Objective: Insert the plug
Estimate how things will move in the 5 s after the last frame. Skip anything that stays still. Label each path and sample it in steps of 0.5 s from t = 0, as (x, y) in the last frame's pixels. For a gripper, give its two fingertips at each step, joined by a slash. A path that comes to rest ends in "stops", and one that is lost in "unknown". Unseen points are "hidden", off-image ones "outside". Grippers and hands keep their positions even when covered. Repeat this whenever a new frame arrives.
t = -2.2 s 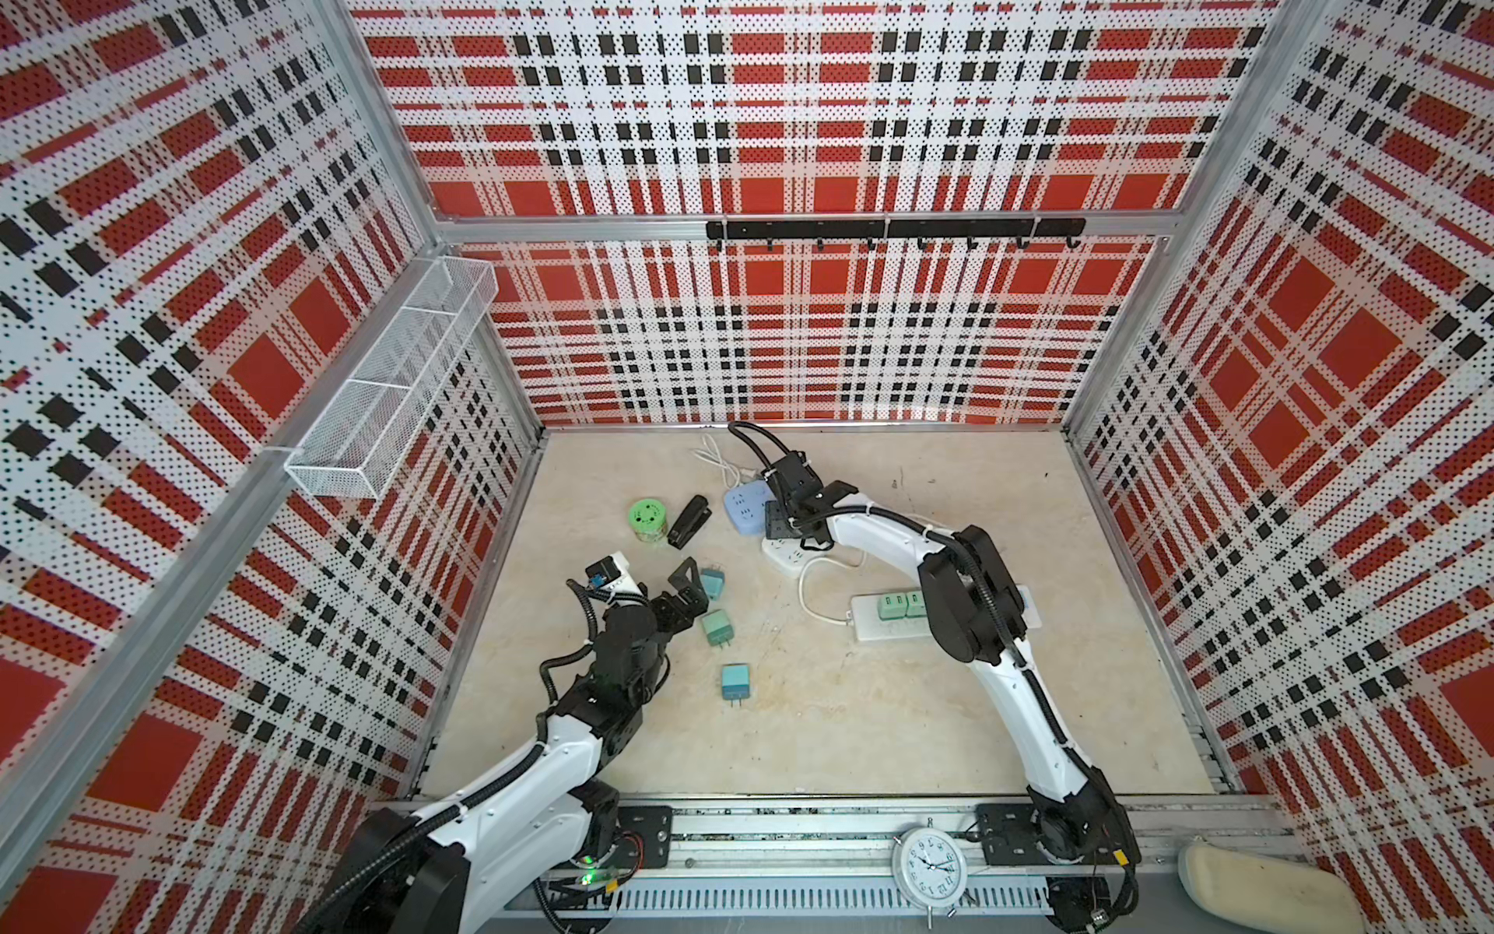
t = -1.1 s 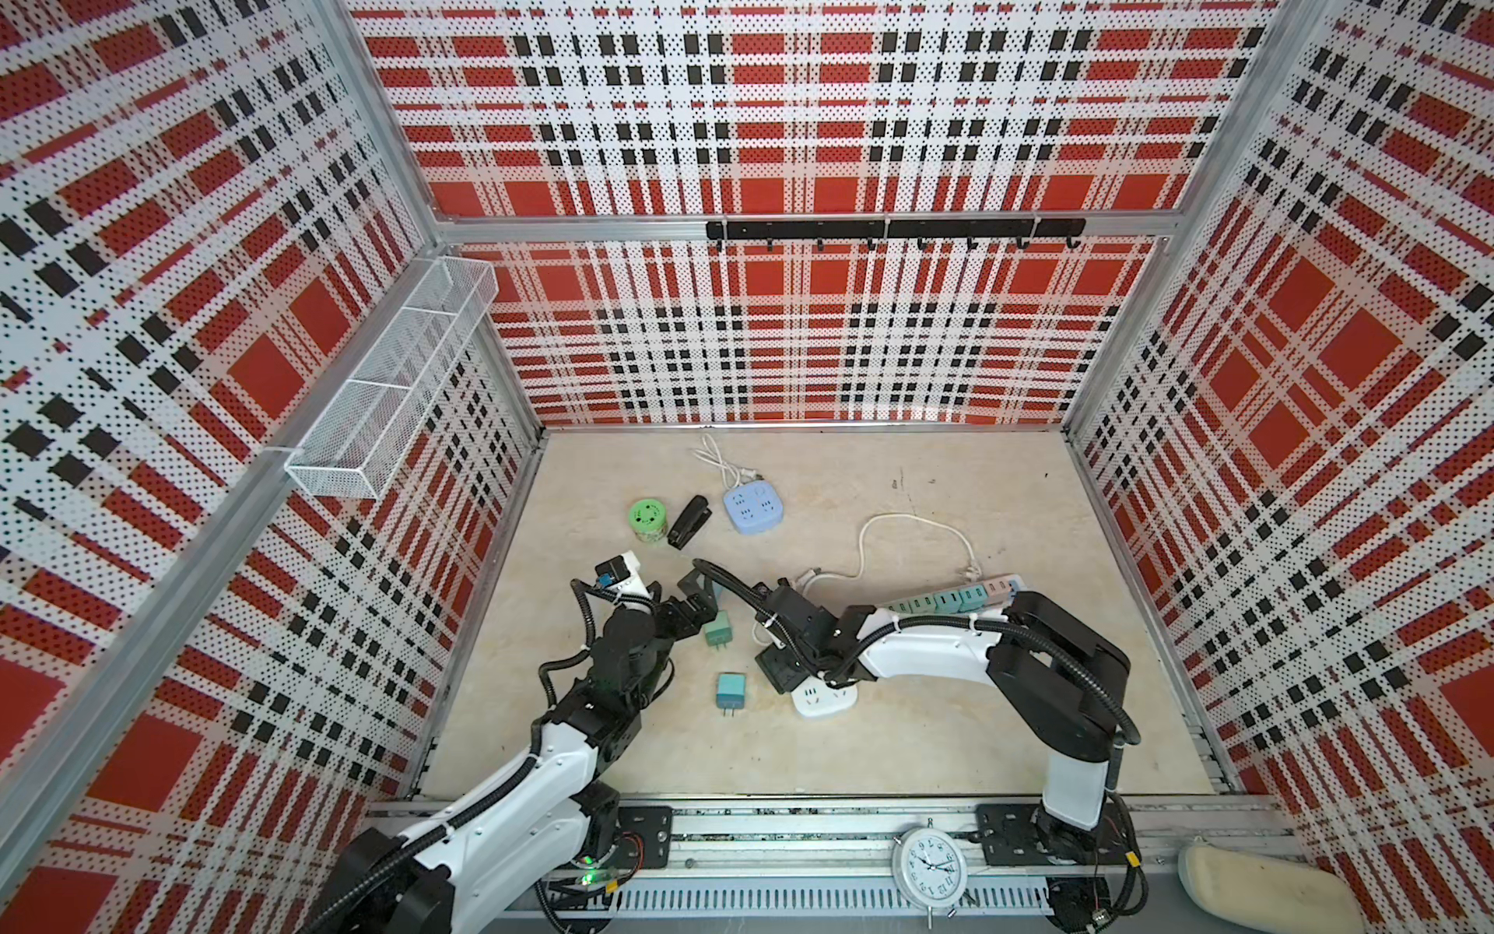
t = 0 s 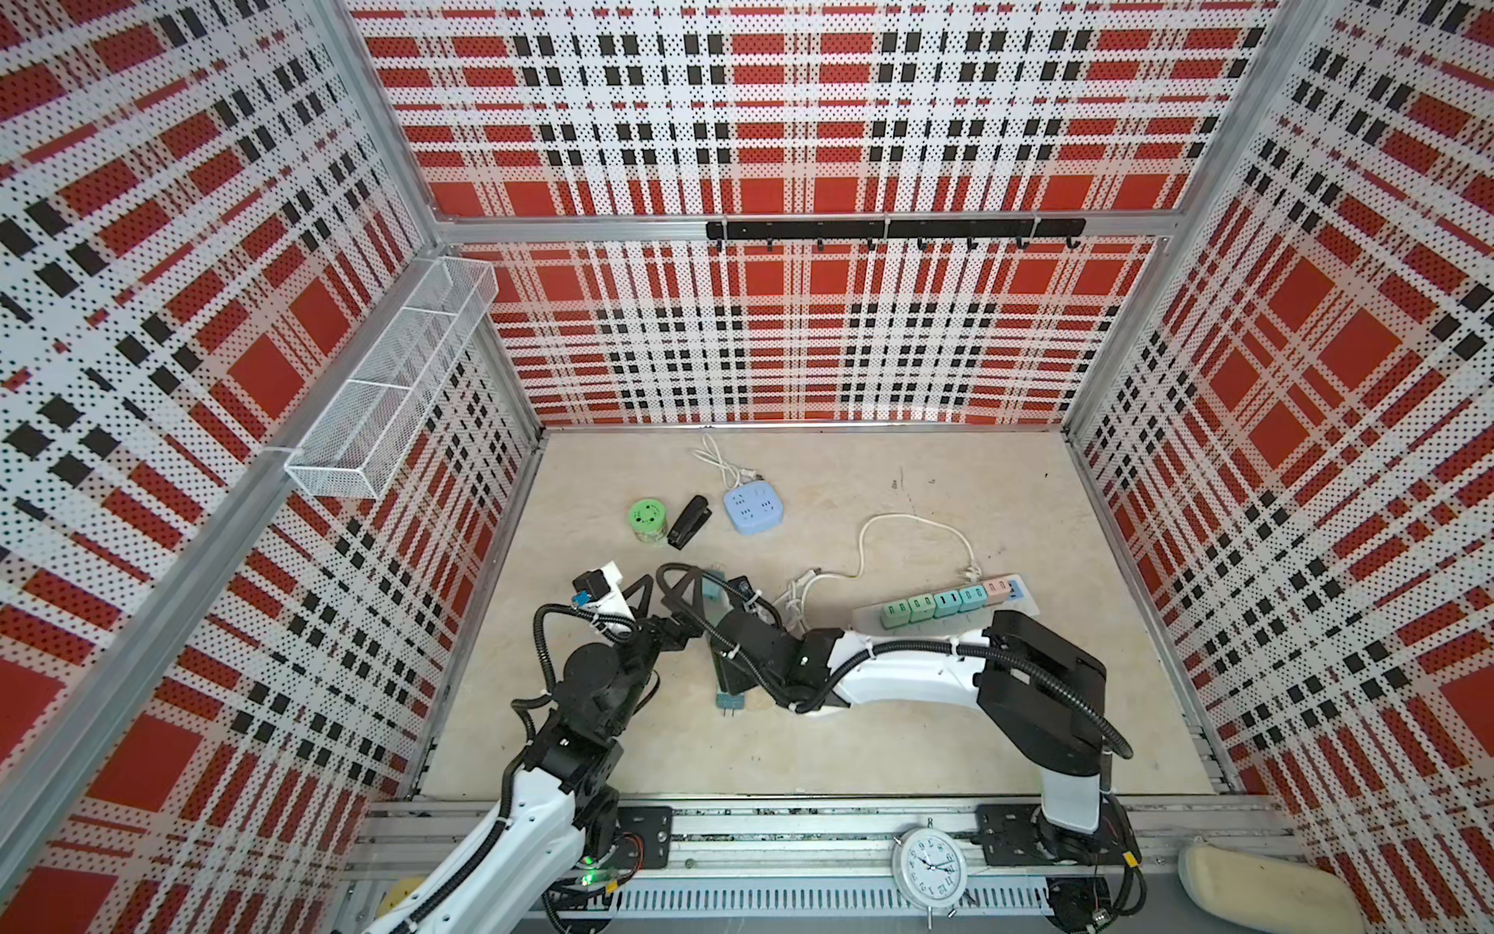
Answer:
teal plug: (731, 691) (731, 691) hidden hidden hidden hidden hidden (907, 647) (901, 658) (892, 654) (878, 649)
robot's left gripper: (650, 576)/(697, 570) (635, 577)/(681, 567) (594, 621)/(632, 581) (588, 629)/(624, 585) (591, 628)/(626, 584) (601, 613)/(642, 574) (683, 576)/(728, 574) (804, 590)/(837, 620) (881, 637)/(902, 671) (897, 652)/(906, 665) (879, 636)/(886, 648)
robot's right gripper: (717, 653)/(752, 639) (716, 641)/(749, 631) (717, 690)/(753, 676) (713, 695)/(744, 683) (710, 693)/(737, 683) (733, 691)/(756, 682) (826, 619)/(851, 609) (891, 651)/(913, 634) (879, 665)/(899, 644) (875, 667)/(894, 645) (868, 668)/(919, 622)

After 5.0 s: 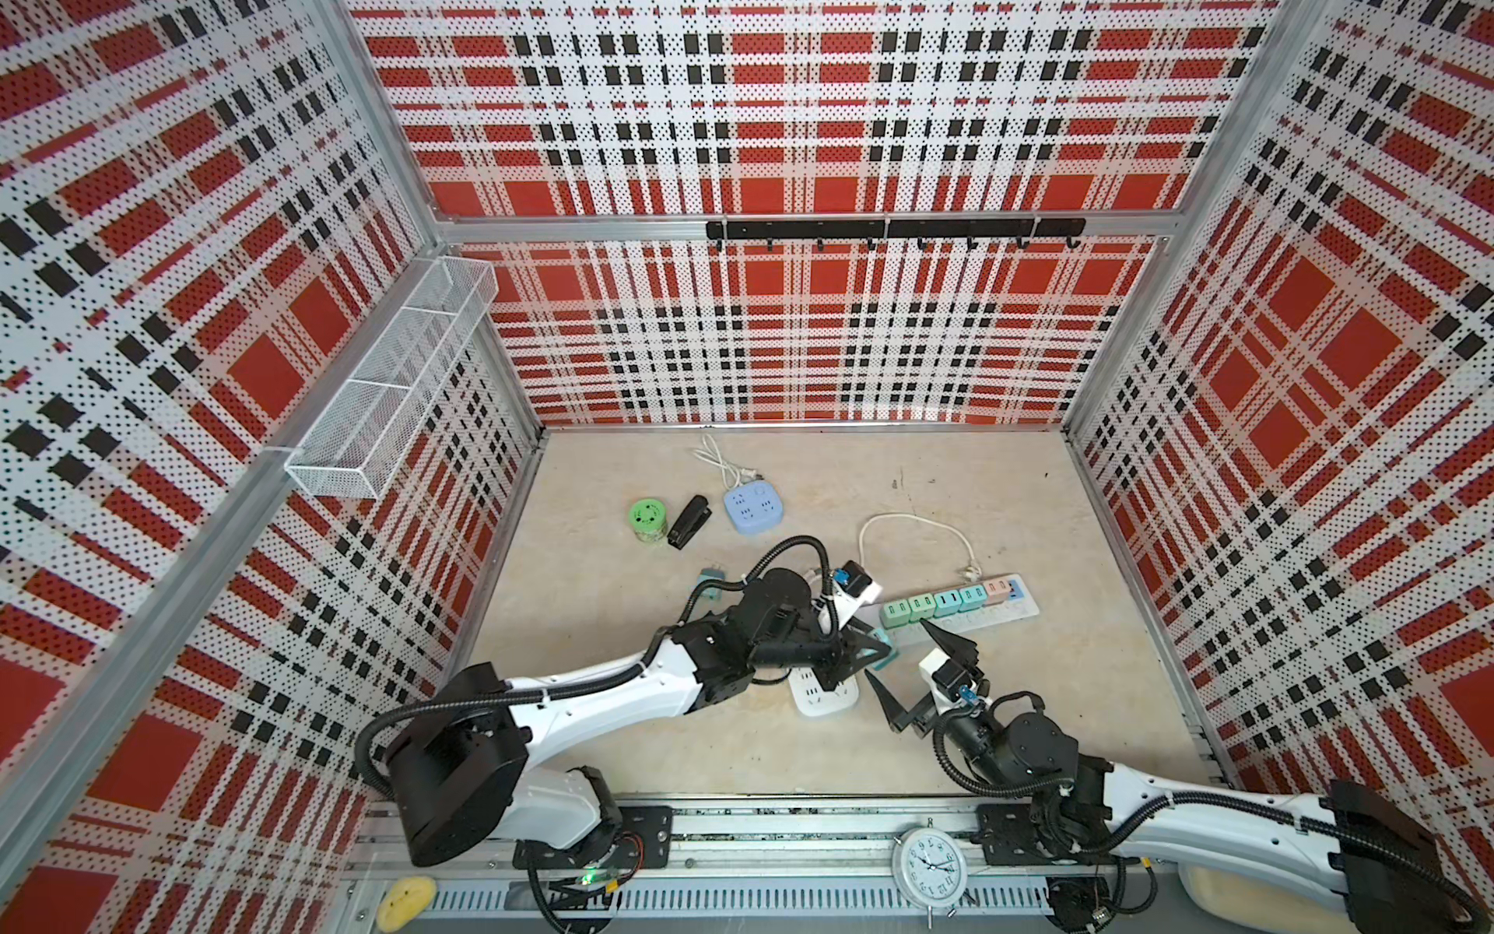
robot's left gripper: (879, 636)/(886, 648) (832, 619)/(842, 630) (841, 647)/(849, 659) (842, 659)/(850, 672) (844, 659)/(852, 672) (843, 659)/(851, 671) (847, 664)/(855, 677) (846, 662)/(854, 674) (845, 666)/(853, 678) (862, 657)/(871, 670) (814, 616)/(854, 666)
robot's right gripper: (868, 668)/(919, 622) (933, 613)/(997, 600) (959, 605)/(1021, 606) stops

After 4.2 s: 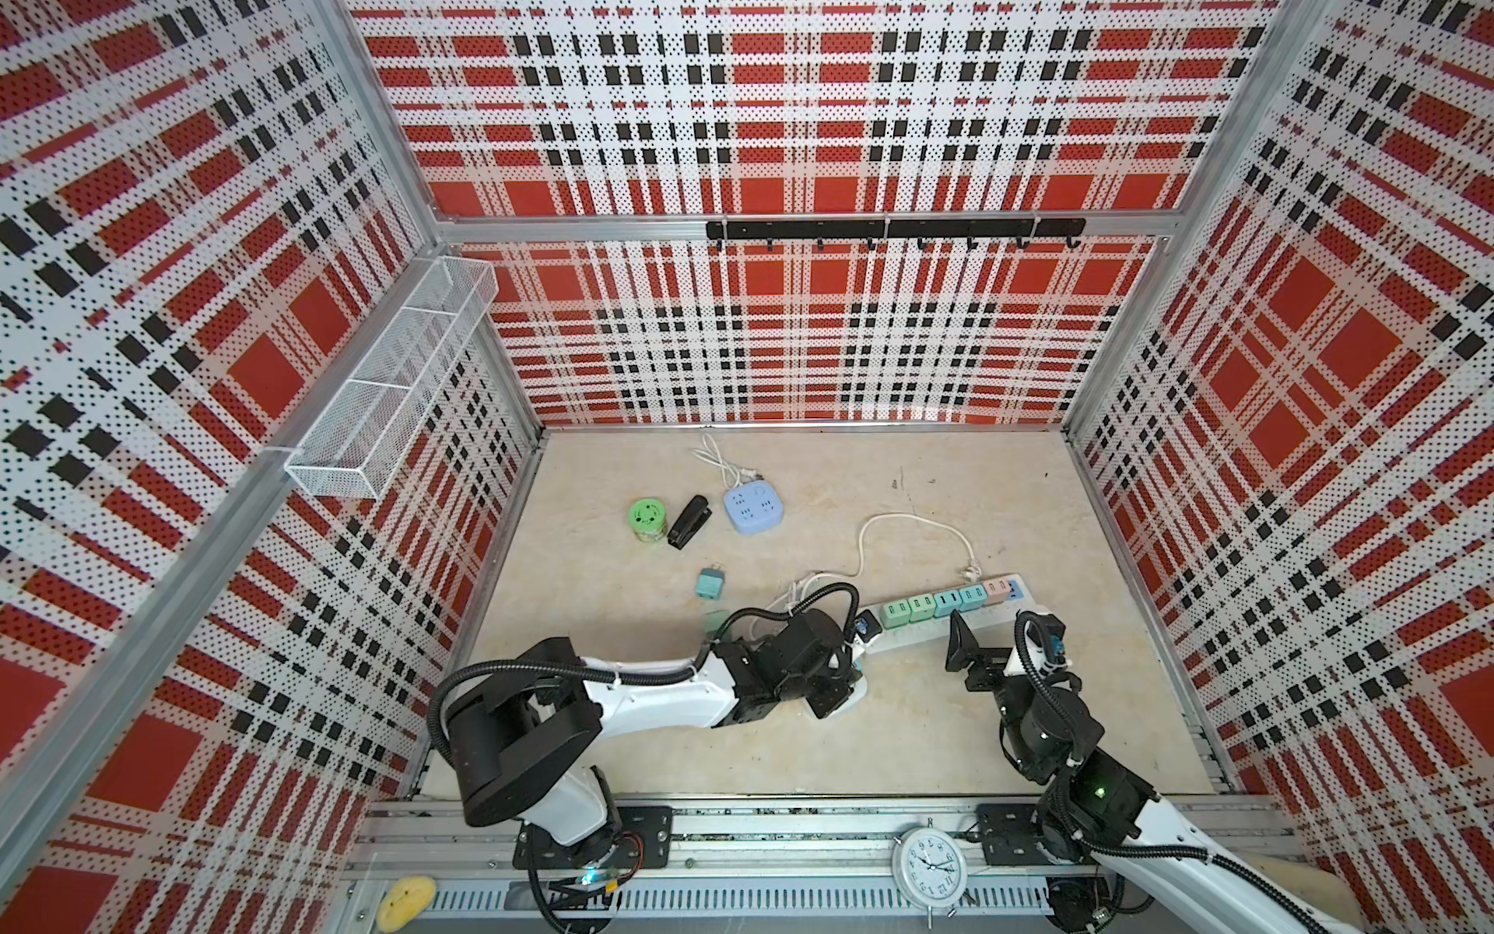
green plug: (717, 628) (717, 628) (717, 628) (717, 628) hidden hidden hidden hidden hidden hidden (832, 588)
robot's left gripper: (850, 663)/(858, 676) (858, 655)/(871, 675) (744, 552)/(802, 580) (649, 580)/(705, 567) (588, 621)/(624, 576) (591, 628)/(623, 581) (581, 638)/(610, 587) (582, 639)/(610, 588) (582, 639)/(611, 589) (595, 623)/(631, 580) (660, 580)/(703, 568)
robot's right gripper: (955, 612)/(1015, 613) (955, 612)/(1015, 613) (953, 613)/(1013, 615) (870, 584)/(920, 579) (739, 600)/(779, 586) (711, 611)/(749, 598) (703, 622)/(739, 608) (700, 633)/(729, 621) (703, 633)/(724, 624) (719, 618)/(741, 608) (834, 589)/(858, 575)

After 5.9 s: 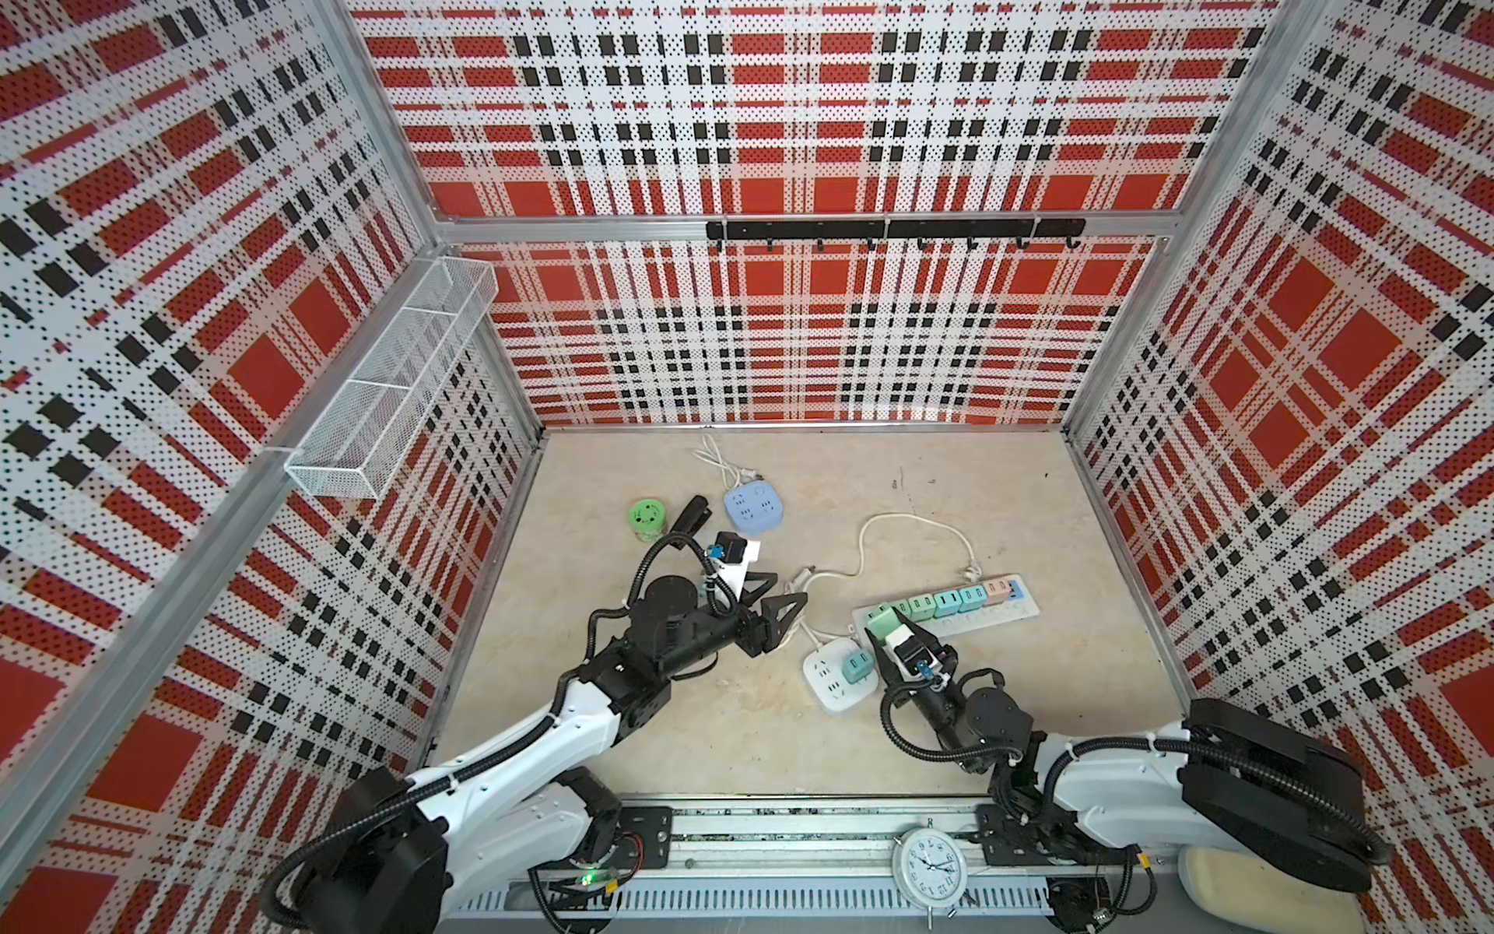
green plug: (885, 626) (871, 633) (864, 647) (863, 649) (868, 641) (880, 636) (875, 640) (870, 645) (868, 647) hidden hidden
robot's left gripper: (779, 578)/(806, 598) (822, 597)/(840, 618) (846, 614)/(860, 637) (860, 622)/(871, 642) (867, 621)/(877, 638) (877, 634)/(891, 659) (870, 640)/(883, 663) (867, 648)/(878, 666) (864, 651)/(872, 664) (808, 630)/(819, 642) (807, 673)/(817, 686)
robot's right gripper: (868, 628)/(890, 612) (855, 640)/(875, 619) (843, 652)/(861, 630) (841, 650)/(860, 628) (849, 643)/(870, 622) (868, 642)/(889, 622) (860, 649)/(880, 628) (852, 657)/(870, 635) (841, 663)/(877, 620) (905, 604)/(971, 578) (998, 578)/(1062, 589)

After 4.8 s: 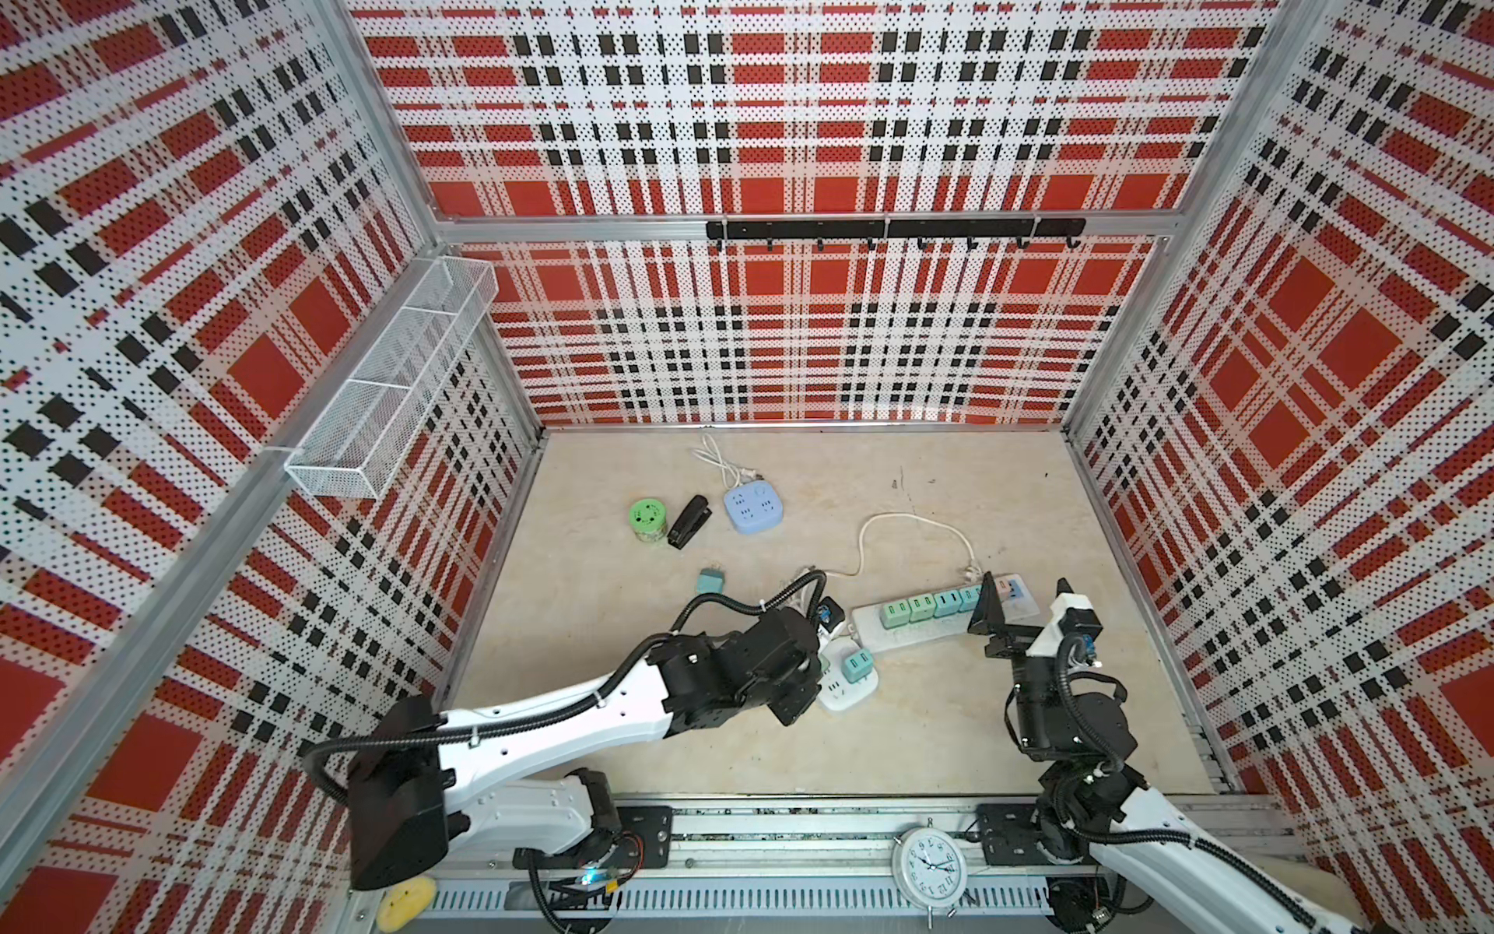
white square power socket: (840, 675) (840, 675) (840, 675) (840, 675) (840, 675) (845, 669) (850, 662) (856, 655) (852, 642) (843, 626) (840, 623)
teal plug: (857, 665) (857, 665) hidden hidden hidden hidden hidden hidden hidden hidden (857, 612)
robot's left gripper: (807, 663)/(818, 676) (818, 672)/(828, 684) (829, 677)/(839, 690) (828, 678)/(838, 691) (823, 678)/(833, 691) (826, 680)/(835, 693) (831, 678)/(841, 691) (844, 660)/(855, 672) (841, 644)/(852, 654) (830, 626)/(841, 636) (799, 610)/(834, 645)
robot's right gripper: (986, 575)/(1053, 580) (974, 590)/(1036, 596) (956, 596)/(1018, 597) stops

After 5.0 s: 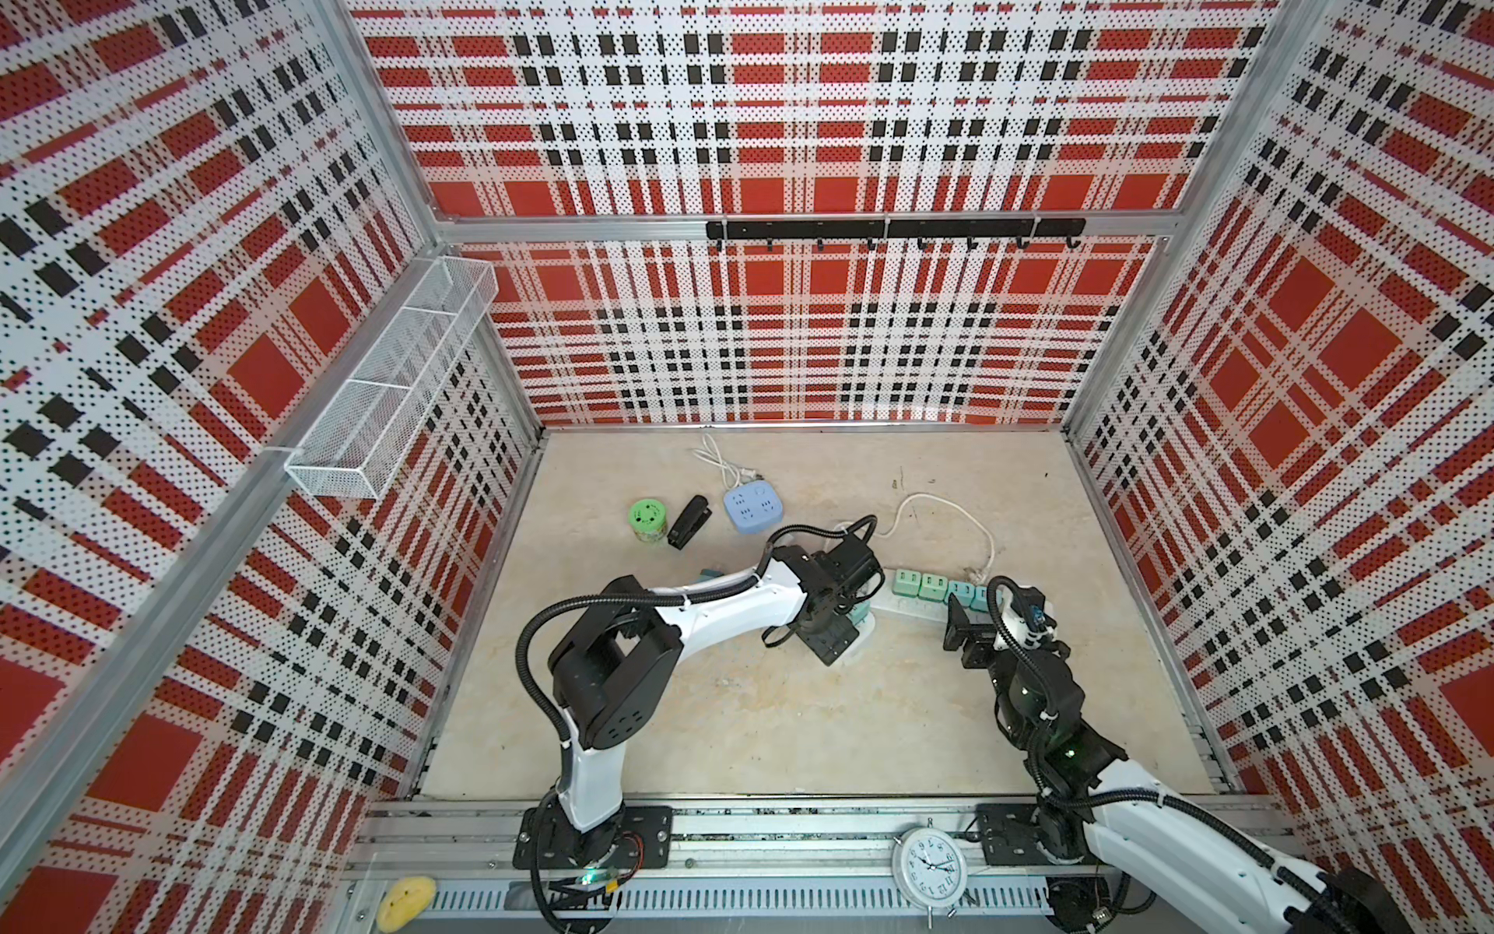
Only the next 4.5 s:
white square power socket: (840, 623) (838, 621) (838, 621) (838, 621) (838, 621) (838, 621) (843, 632) (853, 647) (862, 660) (865, 664)
green plug: hidden (836, 621) (836, 621) (836, 621) (836, 621) (836, 621) (846, 634) (864, 650) (879, 659) (881, 660)
blue square power socket: (752, 507) hidden (752, 507) (752, 507) (752, 507) (755, 509) (754, 540) (751, 590) (750, 637) (753, 652)
robot's left gripper: (799, 610)/(834, 645) (709, 491)/(771, 504) (716, 458)/(771, 455) (727, 454)/(776, 452) (742, 470)/(788, 467) (735, 487)/(778, 481) (739, 509)/(781, 513) (732, 553)/(773, 559) (739, 606)/(783, 617) (750, 599)/(804, 611)

